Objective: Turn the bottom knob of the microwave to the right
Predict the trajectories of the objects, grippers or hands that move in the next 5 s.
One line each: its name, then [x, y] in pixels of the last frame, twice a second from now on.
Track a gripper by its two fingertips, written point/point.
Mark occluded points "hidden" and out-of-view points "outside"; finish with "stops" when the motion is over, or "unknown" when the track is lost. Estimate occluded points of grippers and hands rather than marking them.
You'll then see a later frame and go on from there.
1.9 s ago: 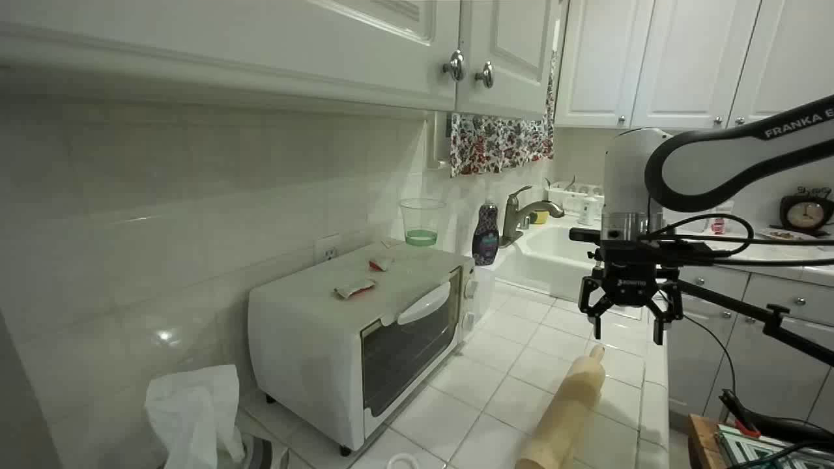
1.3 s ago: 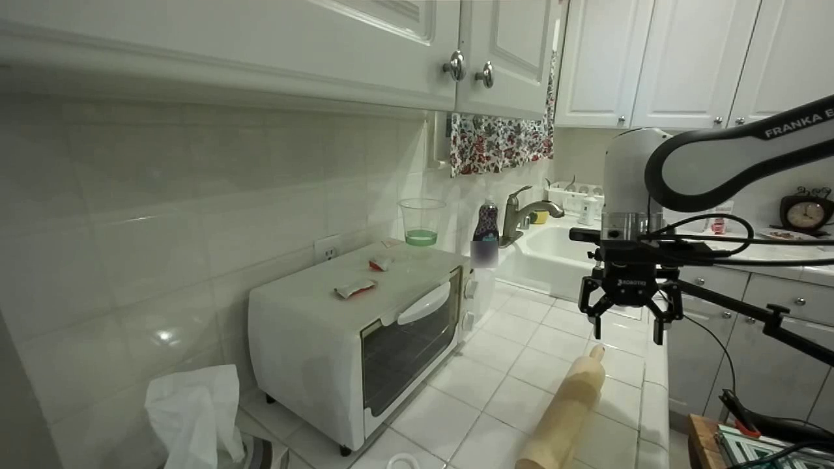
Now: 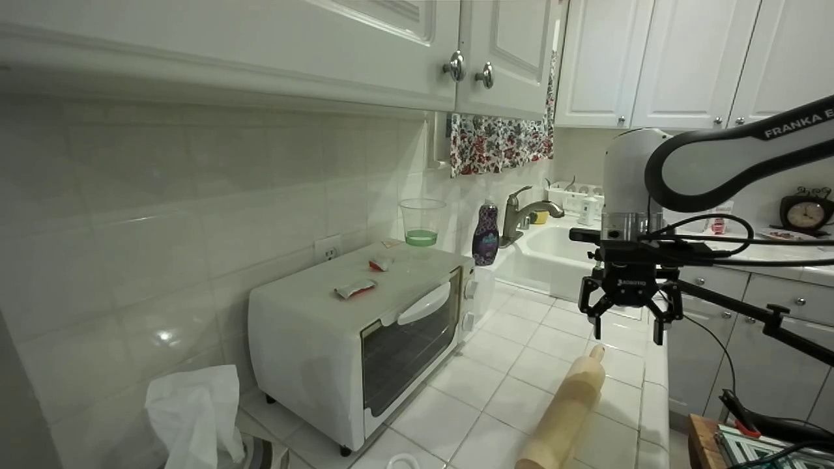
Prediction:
gripper: [655, 342]/[599, 338] [651, 340]/[596, 336] [597, 310]/[553, 310] [549, 295]/[512, 299] [547, 294]/[510, 298] [538, 288]/[504, 298] [526, 276]/[495, 293] [508, 285]/[479, 300] [497, 299]/[471, 315] [489, 303]/[469, 318] [483, 303]/[467, 315]

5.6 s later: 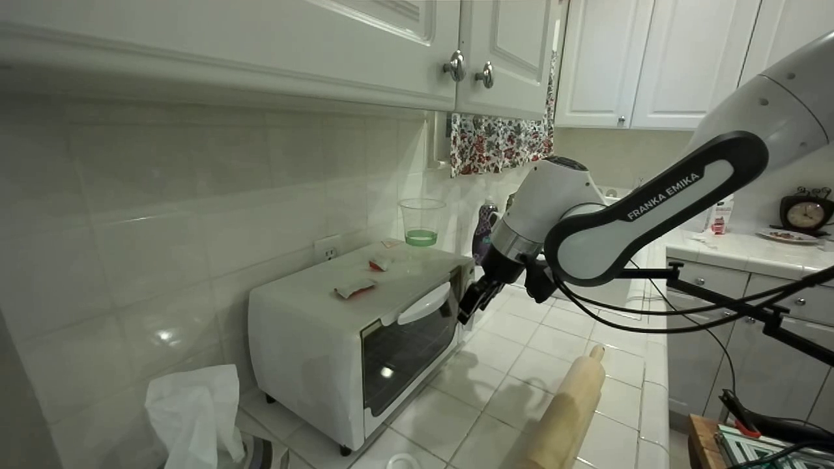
gripper: [478, 308]/[462, 321] [483, 312]/[469, 324] [479, 313]/[468, 322] [474, 316]/[467, 322] [474, 318]/[470, 322] [475, 319]/[472, 321] [475, 320]/[472, 322] stops

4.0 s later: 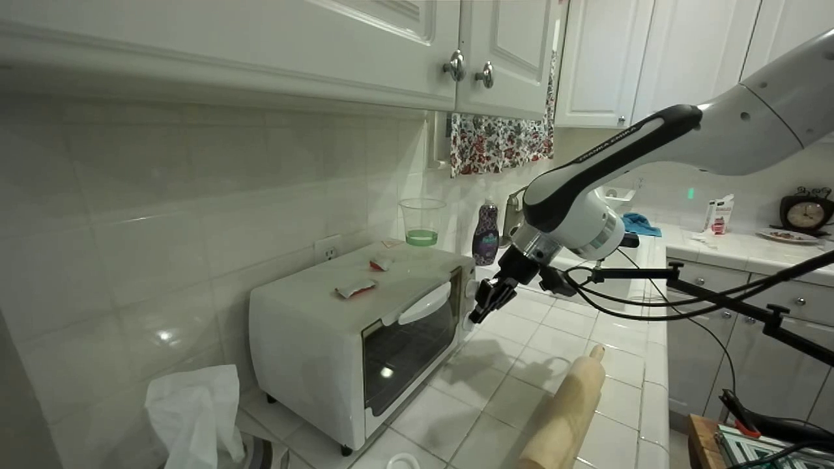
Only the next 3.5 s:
gripper: [476, 322]/[474, 322] [478, 324]/[475, 323] [480, 325]/[477, 324] [485, 327]/[479, 324] [509, 329]/[491, 333] [522, 311]/[504, 322] [556, 285]/[536, 301] [565, 252]/[549, 269]

